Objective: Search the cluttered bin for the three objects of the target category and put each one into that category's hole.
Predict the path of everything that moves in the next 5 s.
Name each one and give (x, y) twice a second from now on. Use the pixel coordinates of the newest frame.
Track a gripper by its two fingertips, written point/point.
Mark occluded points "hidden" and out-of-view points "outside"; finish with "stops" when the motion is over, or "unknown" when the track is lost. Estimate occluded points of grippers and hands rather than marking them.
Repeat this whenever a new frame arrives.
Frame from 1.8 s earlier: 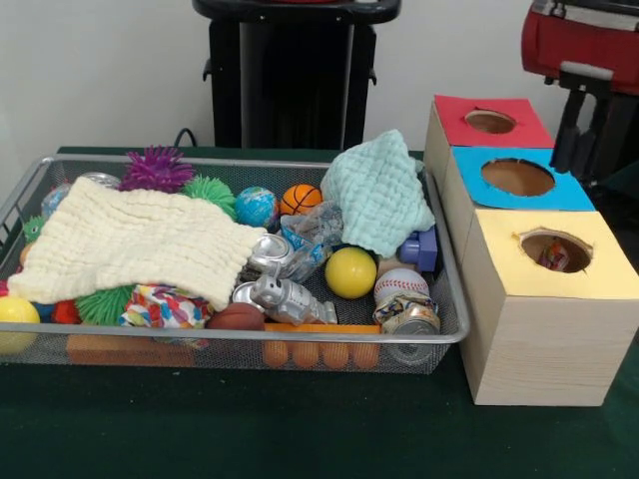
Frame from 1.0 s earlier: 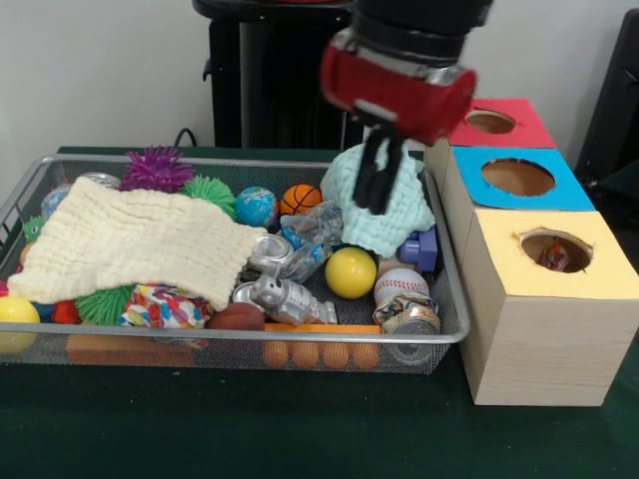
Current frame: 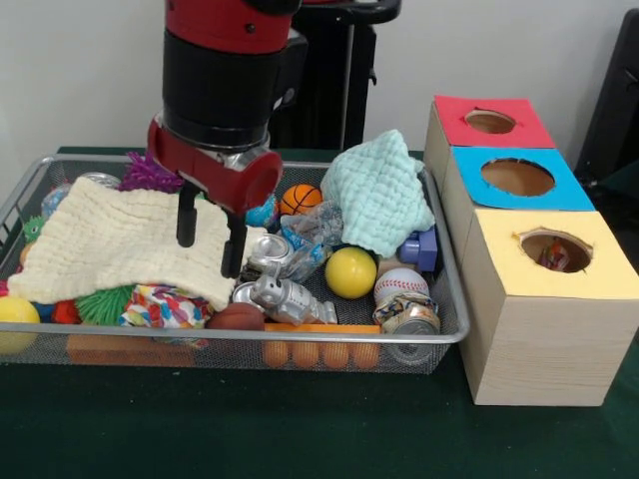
crumpled polka-dot paper: (166, 310) (166, 310) (166, 309) (160, 308) (154, 308) (152, 308) (149, 304) (142, 297) (143, 298) (145, 305) (173, 296)
gripper: (219, 262)/(185, 239) (217, 309)/(185, 289) (217, 324)/(185, 305) (205, 324)/(172, 304) (183, 324)/(149, 303) (171, 329)/(136, 308) (173, 317)/(139, 296) (163, 290)/(130, 269) (163, 293)/(131, 272) (152, 298)/(152, 298) (178, 287)/(178, 287)

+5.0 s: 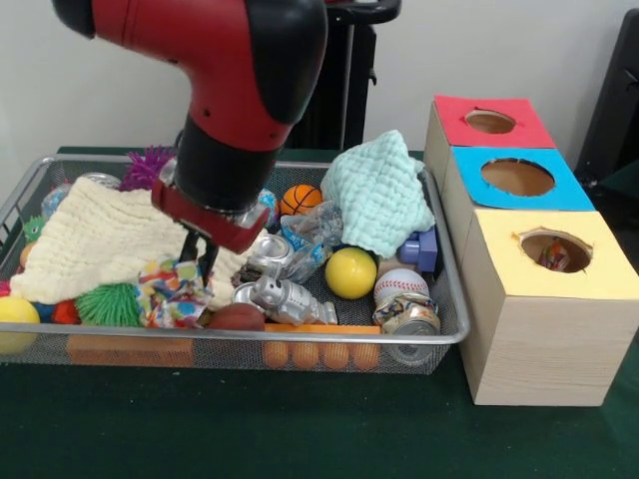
crumpled polka-dot paper: (173, 296) (216, 222) (359, 135) (490, 115) (563, 164) (578, 213) (574, 244) (563, 250) (558, 252) (557, 250) (557, 245)
gripper: (170, 294)/(170, 294) (212, 222)/(212, 222) (306, 112)/(306, 112) (470, 62)/(470, 62) (560, 112)/(560, 112) (584, 187)/(584, 187) (575, 223)/(575, 223) (563, 258)/(563, 258) (563, 263)/(528, 248) (564, 263)/(529, 247) (573, 246)/(532, 229)

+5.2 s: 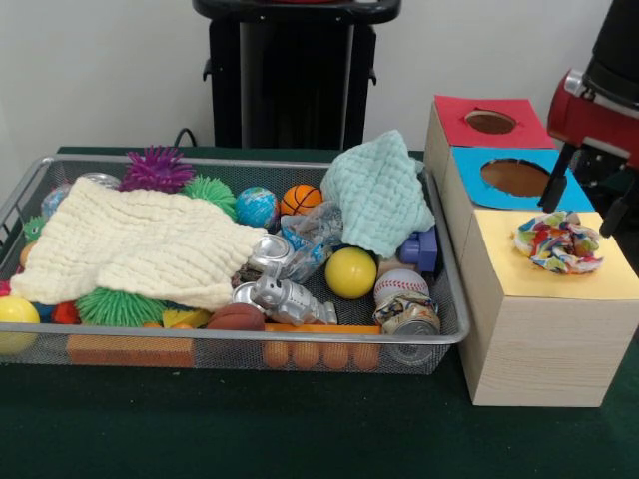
crumpled polka-dot paper: (558, 242) (558, 242) (558, 242) (558, 242) (556, 246) (556, 247) hidden hidden hidden (567, 260) (567, 260)
gripper: (596, 224)/(551, 206) (616, 207)/(587, 198) (613, 198)/(613, 198) (586, 219)/(586, 219) (545, 237)/(545, 237) (533, 237)/(533, 237) (548, 262)/(548, 262) (540, 289)/(540, 289) (543, 275)/(543, 275) (580, 218)/(580, 218) (583, 179)/(583, 179)

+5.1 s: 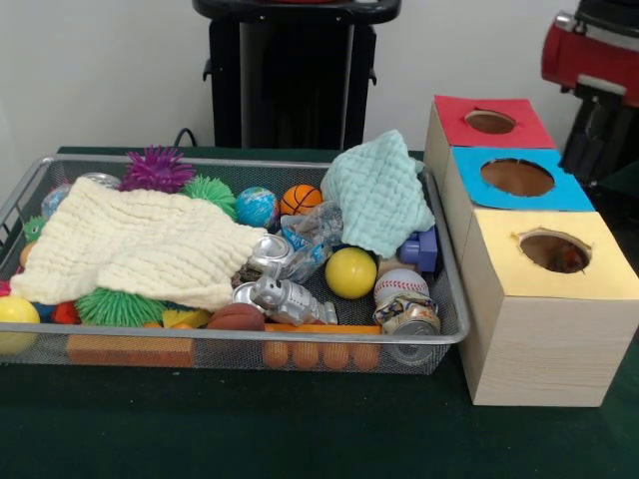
gripper: (573, 171)/(573, 171) (466, 93)/(455, 88) (370, 64)/(324, 43) (213, 108)/(178, 87) (181, 155)/(150, 132) (192, 209)/(161, 186) (175, 242)/(145, 218) (133, 255)/(106, 231) (117, 271)/(92, 247) (145, 294)/(119, 271) (158, 309)/(133, 288)

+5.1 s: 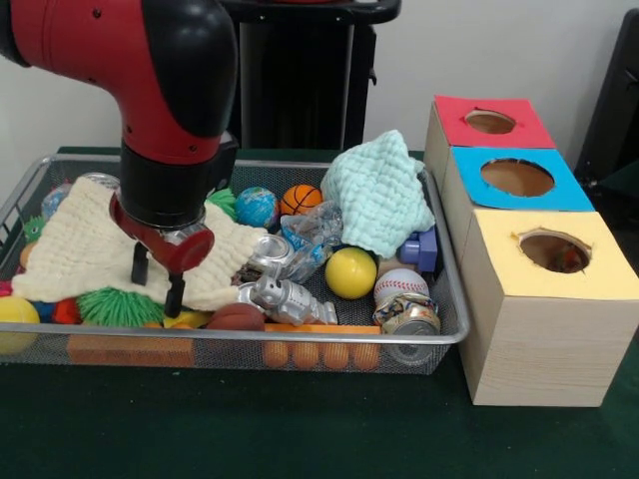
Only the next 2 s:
cream cloth: (137, 246) (144, 239) (151, 233) (171, 222) (273, 175)
blue spiky ball: (185, 281) (190, 277) (195, 267) (219, 246) (292, 181)
gripper: (160, 310)/(135, 288) (180, 278)/(158, 258) (169, 249)/(169, 249) (208, 213)/(208, 213) (288, 131)/(288, 131)

